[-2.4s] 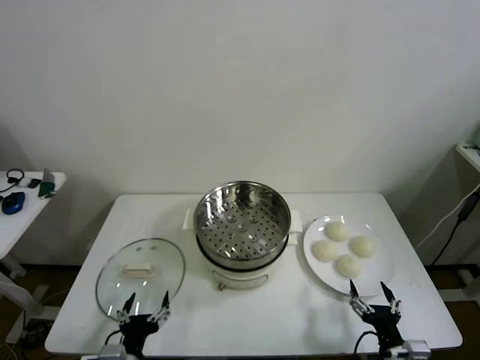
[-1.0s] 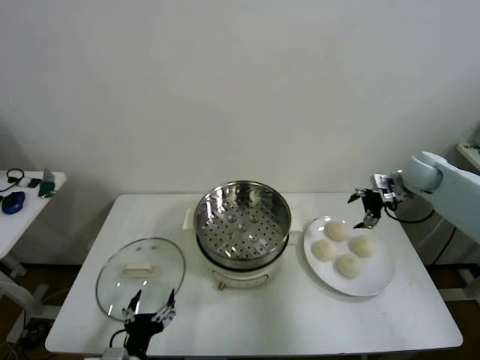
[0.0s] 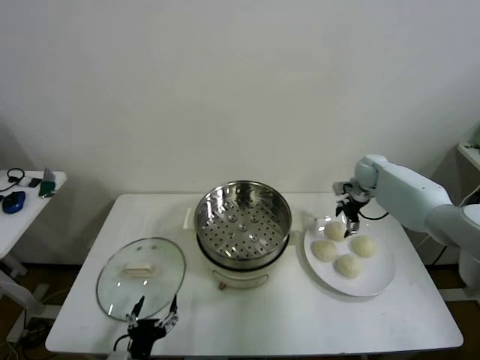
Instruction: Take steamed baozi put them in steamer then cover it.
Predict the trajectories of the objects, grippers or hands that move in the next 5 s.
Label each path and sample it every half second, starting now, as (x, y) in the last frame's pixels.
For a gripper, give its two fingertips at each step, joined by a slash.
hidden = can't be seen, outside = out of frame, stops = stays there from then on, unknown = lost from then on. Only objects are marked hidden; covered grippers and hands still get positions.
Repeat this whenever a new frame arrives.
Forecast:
white baozi: (337, 231) (335, 230) (335, 220) (307, 180) (265, 189) (248, 202) (243, 207) stops
robot's right gripper: (339, 217)/(347, 239) (339, 220)/(345, 238) (336, 205)/(343, 223) (296, 161)/(311, 178) (248, 187)/(271, 195) (239, 201)/(260, 206) (234, 200)/(259, 206) (282, 165)/(304, 184) (334, 205)/(345, 231) (330, 232)/(338, 256) (327, 236)/(333, 260)

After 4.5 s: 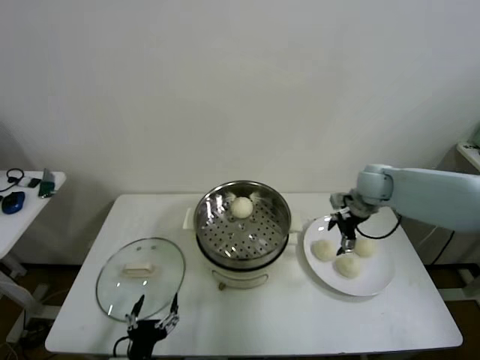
white baozi: (324, 250) (324, 250) (314, 224) (304, 197) (273, 183) (230, 207) (221, 221) (220, 222) stops
robot's left gripper: (143, 294)/(175, 293) (144, 295)/(176, 294) (143, 295)/(175, 294) (143, 294)/(175, 292) (145, 289)/(177, 287) (142, 288)/(174, 286) (143, 287)/(175, 285) (144, 287)/(176, 285) (145, 284)/(177, 282) (143, 284)/(175, 282) (141, 288)/(174, 285)
robot's right gripper: (330, 232)/(338, 256) (327, 236)/(333, 260) (325, 237)/(330, 257) (321, 197)/(326, 218) (258, 170)/(265, 193) (227, 201)/(236, 223) (220, 210)/(228, 231) (226, 202)/(236, 228) (304, 196)/(316, 223) (349, 234)/(361, 262) (350, 248)/(359, 275)

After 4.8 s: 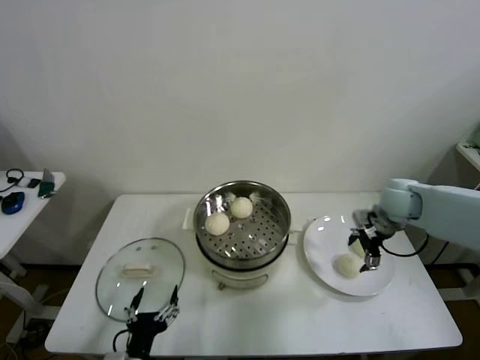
white baozi: (348, 265) (346, 255) (344, 245) (330, 232) (271, 212) (248, 235) (244, 242) stops
robot's right gripper: (352, 246)/(363, 273) (348, 253)/(356, 279) (349, 252)/(356, 273) (326, 202)/(337, 222) (256, 197)/(277, 212) (238, 235)/(261, 241) (232, 239)/(256, 245) (258, 201)/(286, 215) (350, 191)/(369, 216) (377, 221)/(390, 246) (368, 229)/(378, 252)

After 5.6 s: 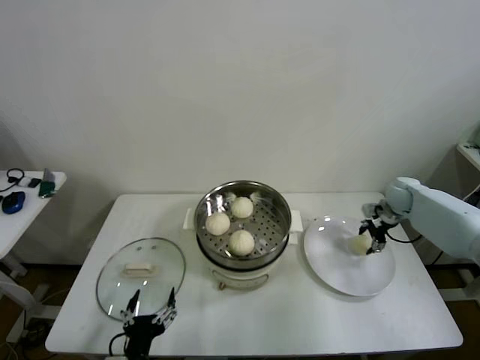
white baozi: (361, 245) (348, 205) (294, 193) (271, 214) (267, 221) (265, 222) stops
robot's left gripper: (139, 289)/(172, 286) (141, 286)/(174, 284) (139, 282)/(173, 280) (136, 282)/(170, 280) (137, 281)/(171, 279) (135, 281)/(169, 279) (140, 274)/(174, 275) (139, 264)/(173, 265) (128, 258)/(163, 264) (115, 251)/(142, 265) (126, 261)/(139, 277)
robot's right gripper: (363, 235)/(370, 254) (351, 199)/(359, 219) (289, 178)/(298, 200) (270, 206)/(278, 228) (264, 210)/(272, 233) (264, 193)/(271, 220) (290, 143)/(277, 168) (338, 152)/(316, 169) (370, 226)/(344, 238) (373, 270)/(345, 278) (374, 284)/(345, 290)

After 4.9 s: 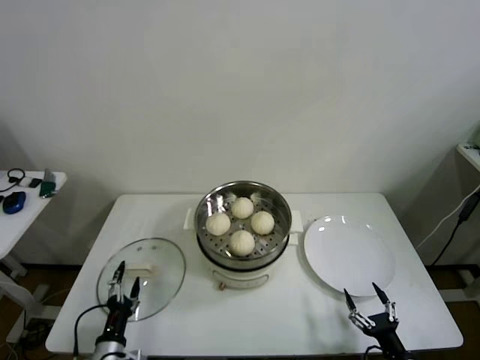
glass lid with white handle: (140, 279) (140, 279) (137, 275) (135, 272) (131, 250) (138, 220) (189, 207) (232, 213) (242, 219) stops
robot's left gripper: (124, 260)/(138, 275) (131, 255)/(140, 270) (132, 249)/(136, 260) (134, 253)/(135, 255) (129, 242)/(129, 243) (126, 199)/(127, 201) (180, 183)/(180, 185) (228, 189)/(229, 190) (244, 194)/(245, 196) stops
robot's right gripper: (373, 282)/(345, 288) (374, 289)/(344, 295) (373, 292)/(343, 297) (371, 290)/(341, 296) (372, 284)/(342, 290) (372, 281)/(342, 287) (373, 278)/(343, 285) stops

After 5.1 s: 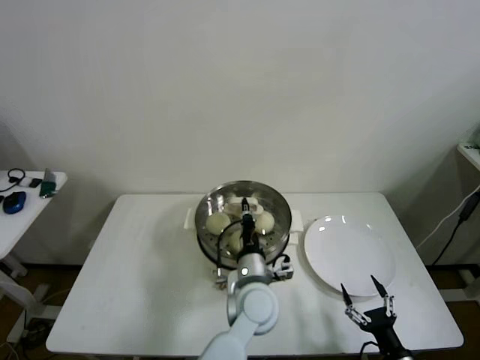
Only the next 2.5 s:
robot's left gripper: (244, 197)/(244, 199) (248, 198)/(249, 203) (242, 188)/(248, 208) (170, 202)/(195, 219) (128, 243)/(160, 249) (124, 260)/(156, 260)
robot's right gripper: (372, 275)/(342, 283) (370, 274)/(340, 283) (368, 272)/(338, 280) (373, 263)/(342, 269) (382, 261)/(350, 264) (383, 263)/(351, 264)

